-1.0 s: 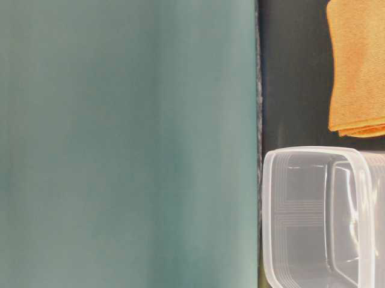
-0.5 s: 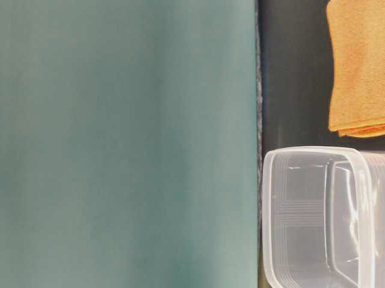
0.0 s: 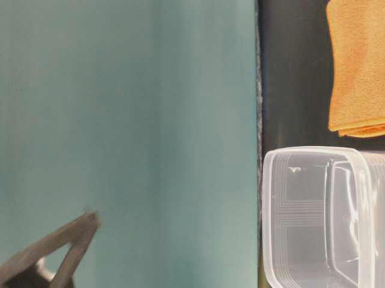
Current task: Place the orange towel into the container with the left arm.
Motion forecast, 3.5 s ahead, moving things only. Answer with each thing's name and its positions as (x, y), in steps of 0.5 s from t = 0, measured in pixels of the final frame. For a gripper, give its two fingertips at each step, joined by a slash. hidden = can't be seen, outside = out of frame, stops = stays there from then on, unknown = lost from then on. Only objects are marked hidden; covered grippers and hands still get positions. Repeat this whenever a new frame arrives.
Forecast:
orange towel: (374, 65) (374, 65) (374, 65) (374, 65) (359, 61) (323, 51) (257, 152) (218, 213)
black robot gripper: (99, 220)/(93, 215) (165, 125)/(160, 121) (301, 58)/(293, 55) (384, 43)/(379, 40) (361, 30)/(360, 30) (303, 29)/(299, 28) (239, 148)/(234, 146) (201, 220)/(196, 217)

